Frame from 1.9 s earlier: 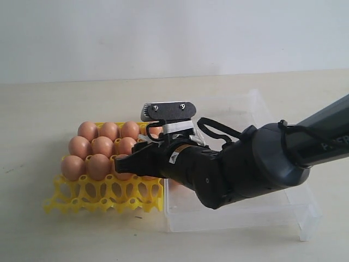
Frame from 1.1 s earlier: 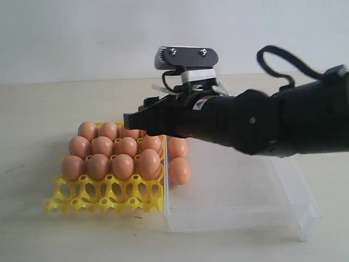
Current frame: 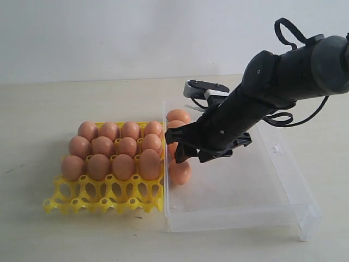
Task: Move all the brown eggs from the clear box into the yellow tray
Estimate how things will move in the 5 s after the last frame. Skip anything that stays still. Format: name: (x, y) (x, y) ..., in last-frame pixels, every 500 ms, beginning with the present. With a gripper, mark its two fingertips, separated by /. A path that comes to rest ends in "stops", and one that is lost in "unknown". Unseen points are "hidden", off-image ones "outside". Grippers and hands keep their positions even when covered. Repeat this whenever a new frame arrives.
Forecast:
brown egg: (179, 171) (179, 171) (180, 171) (184, 170) (188, 169) (189, 167) hidden hidden hidden hidden hidden
robot's right gripper: (175, 158)/(199, 158) (175, 156)/(198, 156) (172, 164)/(195, 163) (170, 170)/(193, 168) (171, 165)/(193, 164) (176, 143)/(197, 139) (114, 102)/(143, 95) (57, 151)/(87, 134) (34, 159)/(64, 140) (30, 163)/(60, 147) (34, 176)/(63, 161)

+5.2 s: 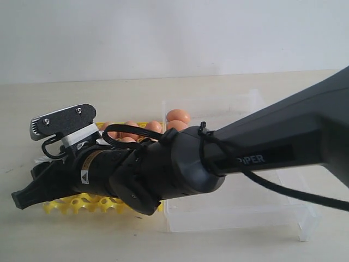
robot's right gripper: (33, 176)/(62, 162) (41, 176)/(69, 163) (38, 173)/(67, 160) (38, 177)/(66, 165) (38, 177)/(66, 165) (35, 178)/(68, 164) (26, 159)/(63, 146) (147, 109)/(150, 107) (188, 112)/(208, 110) (167, 140)/(189, 140) (167, 149)/(191, 148)

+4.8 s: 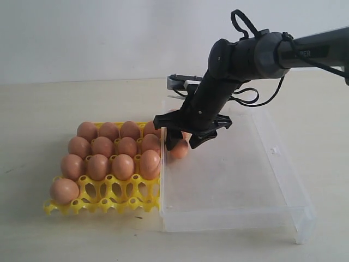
brown egg: (178, 147) (181, 147) (182, 147) hidden hidden (87, 163) (87, 170) (89, 174) (90, 178) (88, 183) (91, 189)
robot's right gripper: (167, 147)/(191, 146) (166, 144)/(189, 143) (167, 143)/(186, 143) (166, 117)/(186, 114) (132, 106)/(157, 100) (64, 152)/(90, 144) (66, 161)/(92, 153) (59, 168)/(86, 159) (69, 171)/(96, 162) (65, 174)/(92, 164) (64, 169)/(94, 159)

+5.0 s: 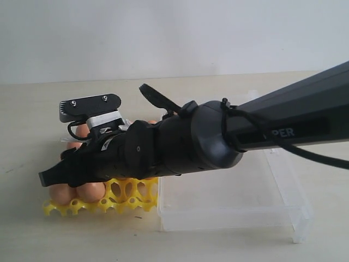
robot's right gripper: (64, 169)/(94, 159) (55, 150)/(87, 141) (148, 74)/(168, 77) (167, 104)/(191, 104) (172, 116)/(192, 112) (165, 119)/(183, 111) (167, 125)/(184, 115) (168, 129)/(184, 119) (168, 128)/(184, 118) (169, 138)/(184, 129) (175, 145)/(191, 136)

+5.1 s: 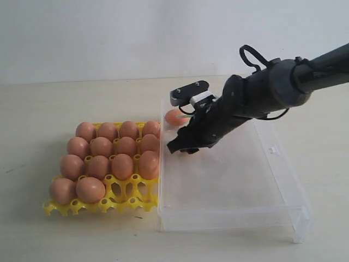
brown egg: hidden hidden hidden hidden hidden (216, 175) (210, 173) (213, 171) (209, 162) (187, 128) hidden
robot's right gripper: (181, 148)/(198, 140) (205, 131)/(227, 125) (206, 175)/(227, 168) (208, 180)/(229, 173) (207, 181)/(232, 172) (196, 150)/(221, 142) (196, 171)/(220, 164) (196, 168)/(220, 161) (197, 163)/(218, 158) (153, 121)/(177, 115) (104, 133)/(130, 132)

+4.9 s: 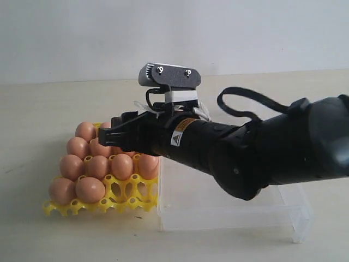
robot's right gripper: (111, 125)/(138, 123) (93, 137)/(119, 134) (101, 159)/(127, 154) (95, 160)/(120, 157) (98, 164)/(123, 161) (96, 164)/(124, 161) (93, 153)/(121, 150) (159, 91)/(161, 91) (192, 92)/(210, 93) (173, 115)/(195, 121) (167, 111)/(187, 120)

